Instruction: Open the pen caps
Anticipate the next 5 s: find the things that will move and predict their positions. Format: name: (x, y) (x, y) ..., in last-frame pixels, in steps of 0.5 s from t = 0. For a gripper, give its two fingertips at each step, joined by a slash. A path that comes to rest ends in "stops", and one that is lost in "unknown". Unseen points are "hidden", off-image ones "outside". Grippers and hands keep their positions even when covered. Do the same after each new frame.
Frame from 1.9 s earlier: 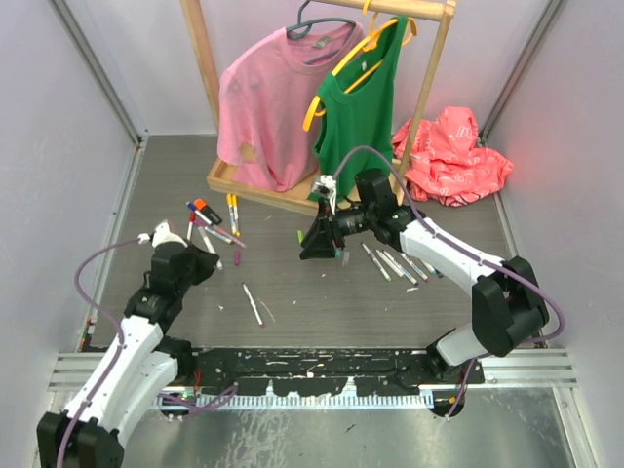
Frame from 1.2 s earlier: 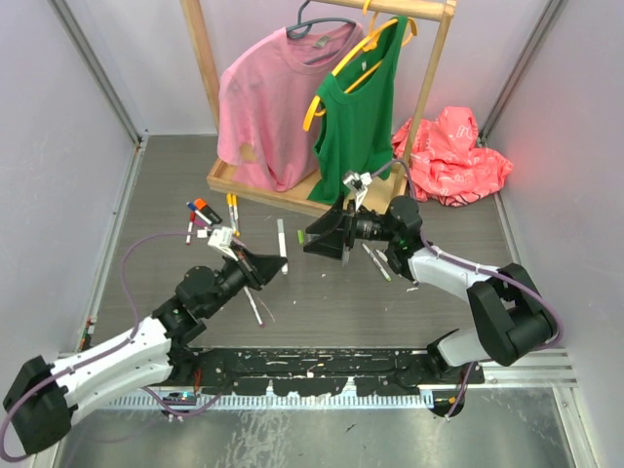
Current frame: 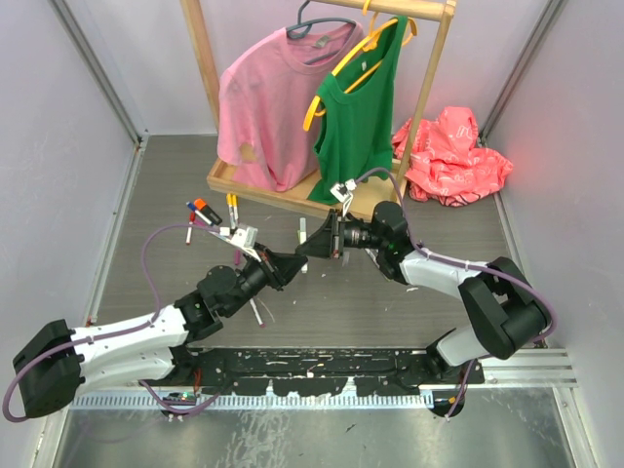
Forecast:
white marker with grey tip: (303, 245) (302, 246) (303, 250) (303, 252) (304, 253) (304, 254) (296, 254) (290, 262) (282, 279) (270, 298) (267, 293)
grey pen cap: (302, 224) (300, 224) (296, 230) (296, 231) hidden hidden (273, 205) (259, 213) (244, 238) (243, 260) (244, 261)
robot's left gripper: (304, 256)/(305, 257) (278, 249)/(299, 258) (270, 226)/(289, 233) (293, 232)/(303, 232) (297, 231)/(303, 231) (300, 231)/(302, 231) (291, 223)/(292, 224) (234, 173)/(235, 173) (243, 240)/(244, 240) (241, 257)/(243, 256) (243, 260)/(244, 259)
robot's right gripper: (295, 250)/(296, 249) (295, 249)/(295, 247) (296, 257)/(296, 254) (296, 260)/(296, 257) (297, 261)/(297, 259) (297, 261)/(297, 259) (290, 256)/(290, 254) (282, 275)/(282, 273) (275, 285)/(276, 283) (265, 300)/(268, 298) (262, 294)/(266, 293)

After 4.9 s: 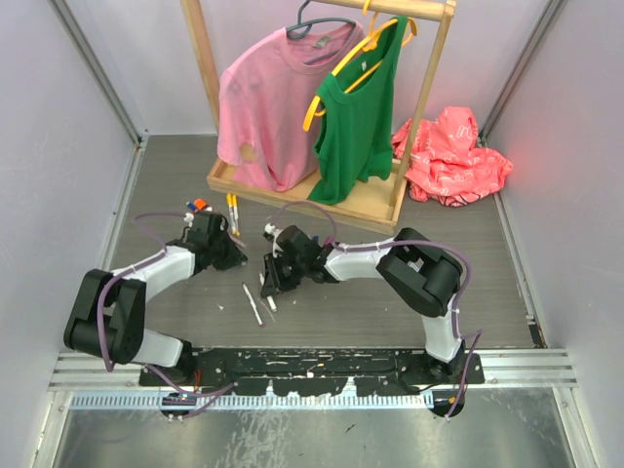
robot's left gripper: (243, 260)/(244, 260) (245, 256)/(247, 255) (244, 257)/(248, 254) (242, 257)/(248, 254) (231, 244)/(244, 237) (218, 246)/(234, 237) (221, 235)/(233, 227) (222, 239)/(233, 232) (225, 232)/(233, 227) (227, 233)/(233, 229) (226, 239)/(233, 235)
robot's right gripper: (263, 295)/(267, 294) (262, 294)/(267, 293) (260, 294)/(268, 292) (264, 286)/(272, 283) (268, 265)/(274, 260) (282, 262)/(285, 257) stops

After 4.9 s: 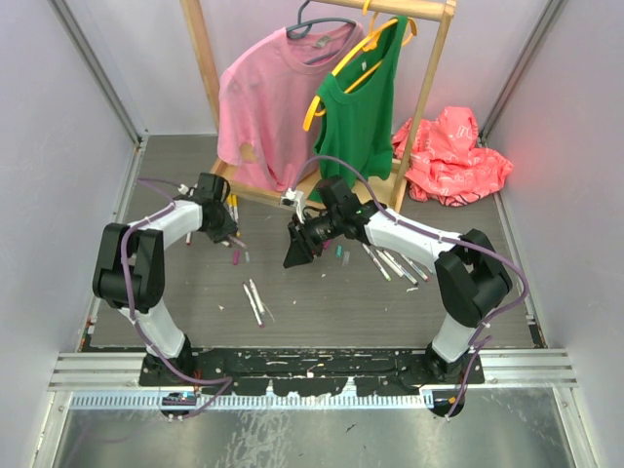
pink pen: (229, 236) (229, 236) (230, 236) (238, 237) (246, 237) (261, 237) (286, 235) (291, 238) stops
translucent pink pen cap: hidden hidden hidden hidden hidden (255, 219) (281, 218) (286, 219) (287, 220) hidden hidden
magenta marker cap: (237, 257) (236, 257) (235, 258) (231, 260) (226, 263) (223, 264) hidden hidden hidden (223, 264) hidden
robot's left gripper: (227, 238)/(233, 234) (225, 240)/(232, 236) (226, 237)/(229, 235) (226, 235)/(228, 234) (230, 228)/(233, 227) (267, 236)/(269, 235) (286, 236)/(288, 236) (293, 238)/(296, 239) (270, 228)/(287, 226) (276, 224)/(291, 220) (286, 216)/(293, 214)
robot's right gripper: (284, 266)/(286, 261) (284, 266)/(286, 261) (284, 266)/(286, 261) (283, 265)/(285, 260) (283, 266)/(284, 261) (294, 259)/(296, 245) (288, 260)/(289, 247) (287, 256)/(288, 254) stops

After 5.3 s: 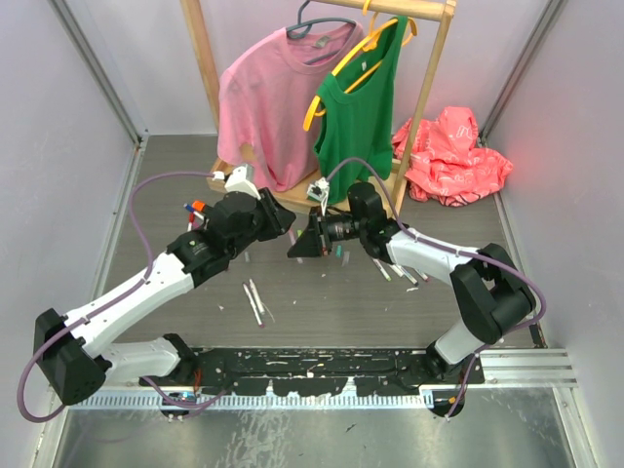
pink pen: (293, 240) (286, 255) (278, 271) (274, 281) (276, 282) (275, 283) (271, 287) (267, 290) stops
translucent pink pen cap: hidden hidden hidden (247, 229) (257, 251) (256, 255) stops
robot's left gripper: (285, 217)/(294, 215) (285, 213)/(286, 212) (223, 155)/(224, 154) (249, 241)/(250, 241) (257, 248)/(259, 248) (254, 253)/(257, 252) (253, 252)/(259, 250) (252, 250)/(258, 247) (224, 245)/(243, 238) (201, 245)/(225, 230) (205, 239)/(222, 230)
robot's right gripper: (288, 254)/(288, 252) (286, 252)/(287, 250) (275, 272)/(276, 270) (275, 298)/(278, 297) (273, 293)/(276, 292) (271, 293)/(275, 292) (268, 291)/(274, 290) (273, 284)/(279, 283) (271, 270)/(275, 267) (280, 268)/(282, 264) (282, 268)/(284, 264)

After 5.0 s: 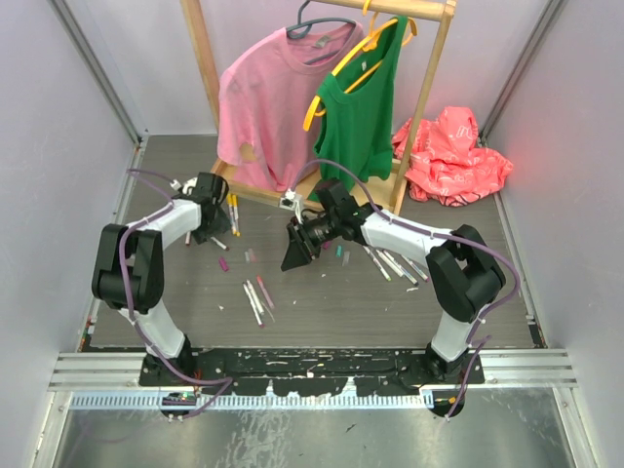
white marker with magenta tip: (211, 237) (212, 236) (212, 234) (216, 232) (251, 230) (278, 229) (289, 230) (292, 231) (289, 232) (288, 236) (289, 238)
magenta marker cap: hidden hidden hidden hidden hidden (273, 209) (284, 209) (286, 211) (281, 212) (280, 216) (280, 217)
robot's left gripper: (206, 239)/(221, 231) (211, 240)/(217, 236) (212, 240)/(213, 240) (218, 237)/(219, 236) (252, 237)/(253, 236) (280, 234)/(281, 234) (291, 234)/(291, 234) (291, 235)/(296, 235) (269, 226)/(288, 226) (281, 223)/(289, 221) (286, 219)/(287, 218)
robot's right gripper: (282, 268)/(284, 264) (283, 267)/(285, 263) (284, 266)/(286, 262) (285, 265)/(286, 261) (293, 251)/(296, 244) (293, 251)/(296, 240) (290, 252)/(293, 246) (290, 250)/(291, 248) (289, 251)/(290, 250) (291, 258)/(291, 256) (291, 258)/(291, 257)

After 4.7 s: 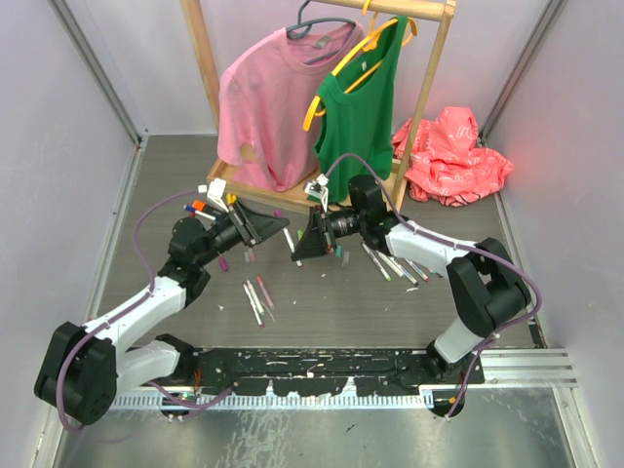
white marker with magenta tip: (289, 238) (289, 238) (291, 244) (285, 247) (280, 261) (279, 271) (279, 280) stops
magenta marker cap: (280, 217) (280, 217) (285, 223) (245, 185) (225, 173) (239, 210) (253, 247) (257, 251) stops
robot's left gripper: (284, 220)/(287, 219) (287, 219)/(287, 219) (291, 225)/(291, 225) (278, 214)/(278, 214) (228, 174)/(229, 174) (244, 233)/(245, 233) (254, 251)/(255, 250) (257, 253)/(258, 252) (257, 254)/(260, 252) (256, 254)/(262, 250) (240, 238)/(250, 233)
robot's right gripper: (291, 258)/(291, 257) (291, 259)/(291, 257) (288, 255)/(289, 252) (282, 246)/(282, 245) (278, 271)/(279, 270) (273, 287)/(276, 286) (277, 285)/(280, 284) (275, 285)/(280, 283) (275, 285)/(281, 283) (277, 283)/(283, 281) (278, 280)/(285, 278)

